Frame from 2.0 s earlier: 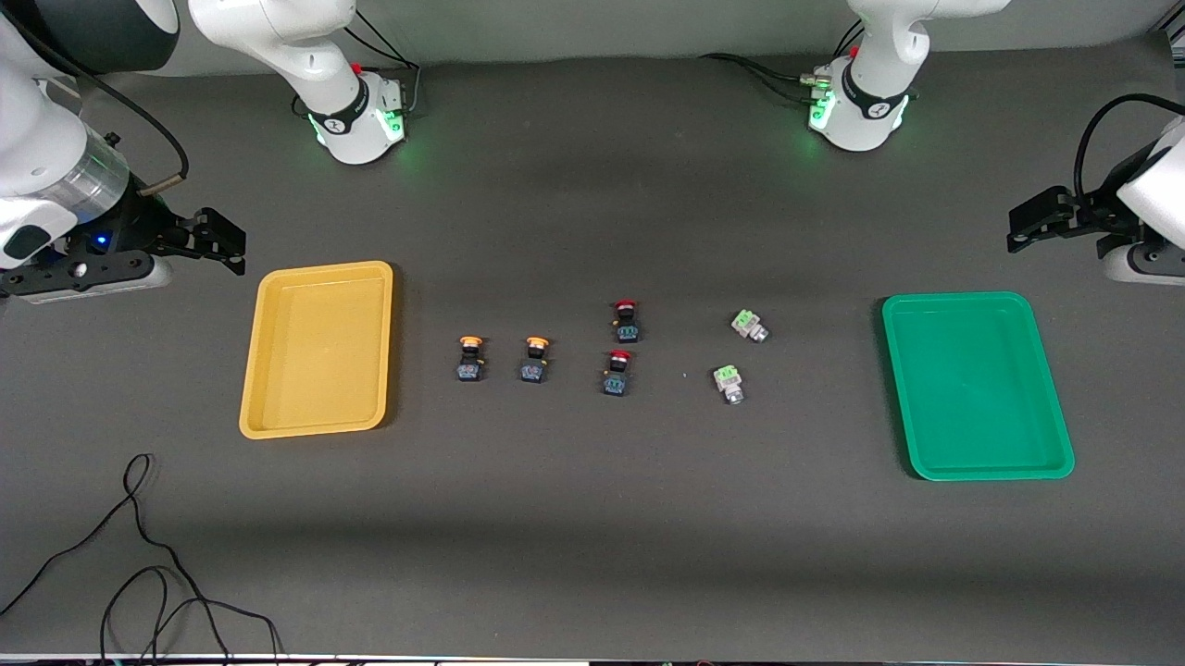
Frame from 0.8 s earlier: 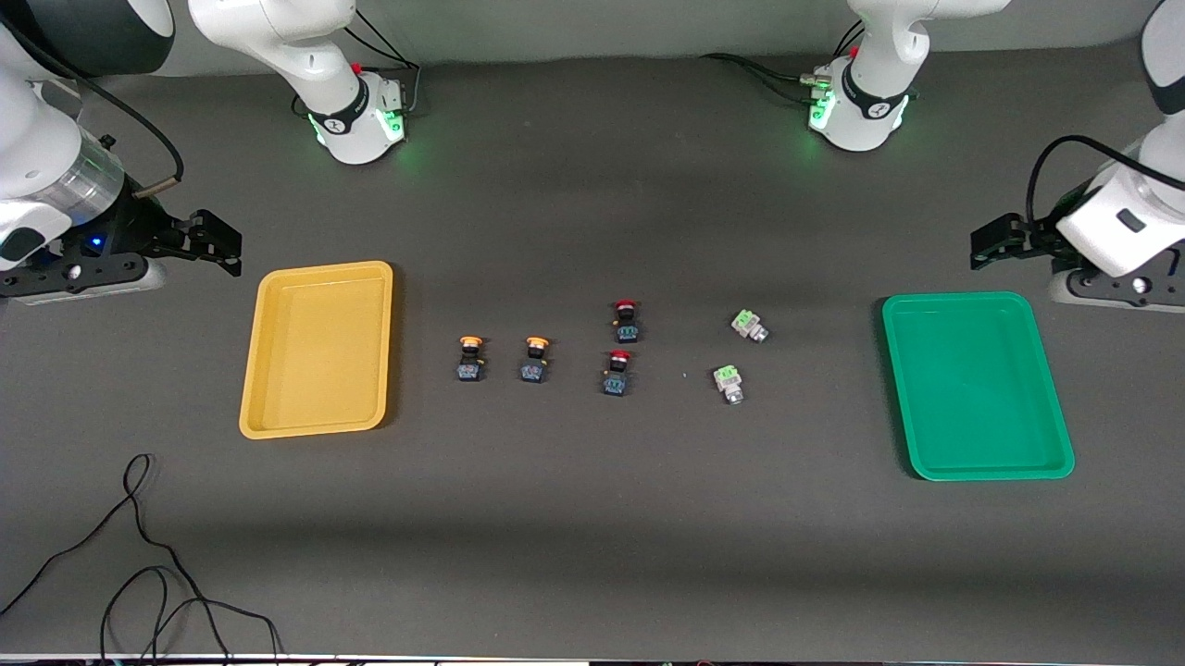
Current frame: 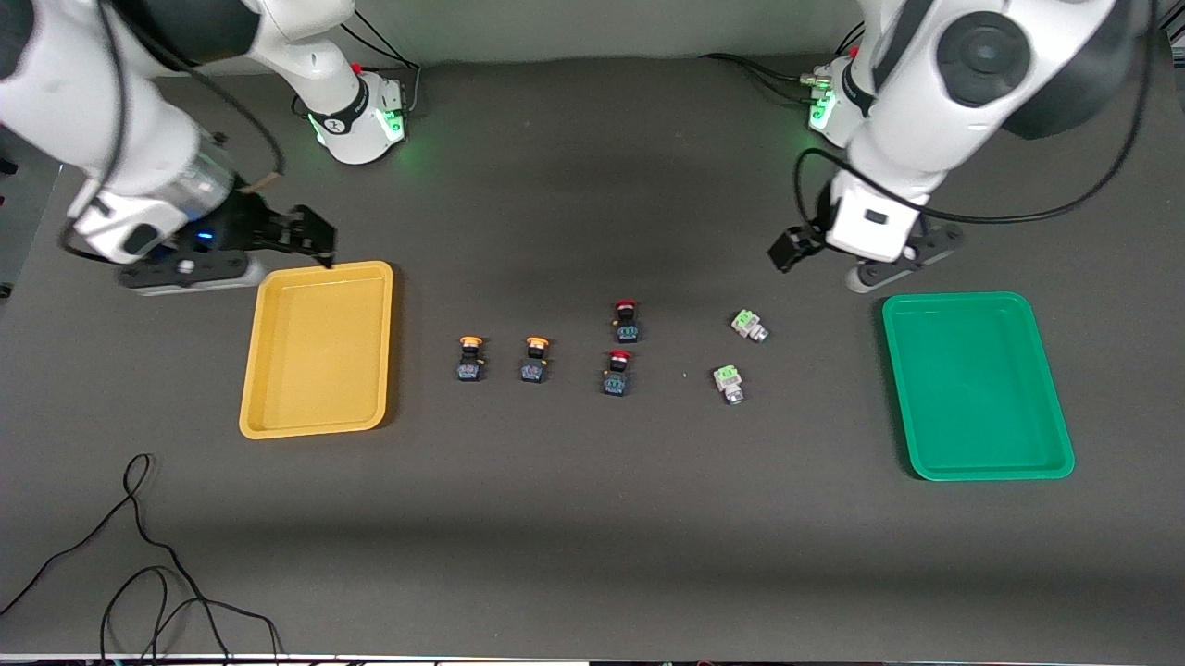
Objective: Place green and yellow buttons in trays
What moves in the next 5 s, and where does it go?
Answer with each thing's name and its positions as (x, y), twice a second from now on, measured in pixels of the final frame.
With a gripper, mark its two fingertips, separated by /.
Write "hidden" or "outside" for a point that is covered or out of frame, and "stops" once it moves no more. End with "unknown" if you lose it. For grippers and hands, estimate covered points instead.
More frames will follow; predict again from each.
yellow-capped button: (470, 357) (470, 357) (470, 357) (470, 357) (464, 353) (446, 342) (367, 314) (272, 312) (291, 336) (300, 347) (292, 352)
green and white button: (750, 326) (750, 326) hidden hidden hidden (833, 335) (925, 348) (981, 368) (939, 377) (939, 377) hidden
robot's left gripper: (786, 267)/(843, 241) (748, 300)/(790, 265) (731, 342)/(765, 309) (734, 345)/(764, 314) (741, 337)/(755, 323) (774, 339)/(792, 323) (931, 356)/(956, 346) (964, 375)/(987, 372) (942, 387)/(982, 383) (982, 381)/(1046, 378) (794, 397)/(851, 386)
robot's right gripper: (255, 271)/(324, 263) (356, 306)/(417, 303) (421, 335)/(473, 334) (436, 356)/(482, 357) (447, 368)/(481, 369) (452, 368)/(473, 369) (360, 321)/(386, 324) (259, 323)/(285, 321) (287, 346)/(310, 344) (294, 356)/(316, 356) (282, 359)/(304, 358)

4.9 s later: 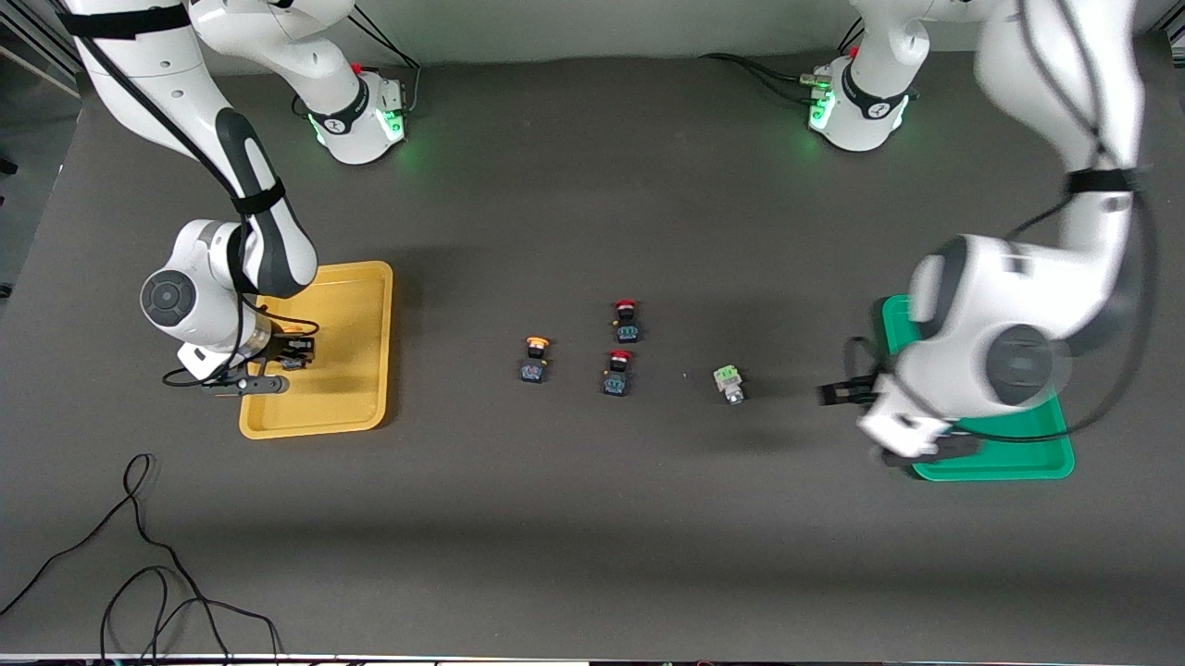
yellow-capped button: (533, 359) (533, 359) (533, 359) (533, 359) (533, 359) (536, 359) (543, 359) (490, 344) (425, 326) (359, 339) (295, 352)
green and white button: (729, 383) (729, 383) hidden hidden hidden (1018, 348) (1003, 373) stops
robot's left gripper: (826, 396)/(884, 386) (725, 389)/(776, 376) (712, 388)/(757, 374) (720, 387)/(740, 381) (835, 355)/(860, 349) (1049, 345)/(1076, 344) (997, 376)/(1019, 376) (1044, 371)/(1104, 372) (1147, 310)/outside (1076, 248)/(1164, 260) (1001, 242)/(1086, 252)
robot's right gripper: (284, 359)/(306, 358) (269, 358)/(310, 356) (252, 343)/(303, 341) (351, 329)/(403, 335) (474, 337)/(525, 347) (497, 356)/(545, 365) (514, 367)/(547, 373) (522, 369)/(543, 373) (407, 339)/(430, 342) (283, 337)/(308, 335) (284, 362)/(306, 360)

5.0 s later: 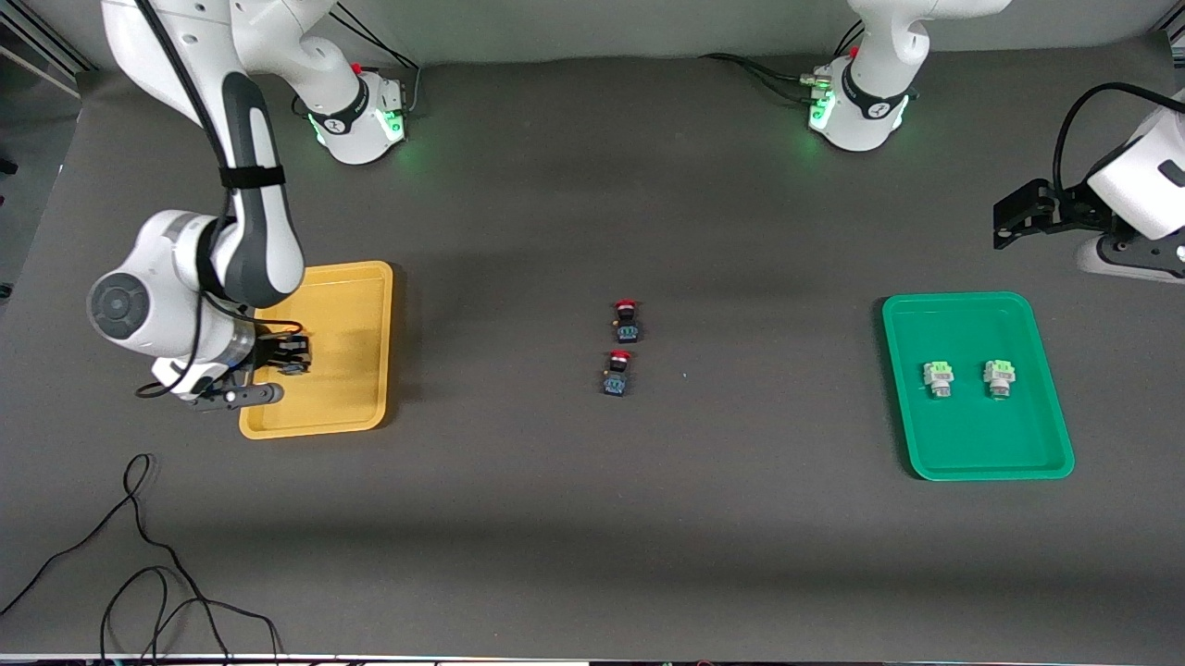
yellow-capped button: (294, 352) (313, 354) (332, 356) stops
robot's right gripper: (283, 362)/(305, 359) (323, 367)/(342, 364) (321, 368)/(353, 363) (273, 354)/(318, 346) (226, 312)/(286, 308) (170, 287)/(237, 283) (172, 288)/(239, 284) (169, 298)/(240, 291) (151, 296)/(221, 287) (145, 303)/(215, 292) (197, 281)/(268, 275)

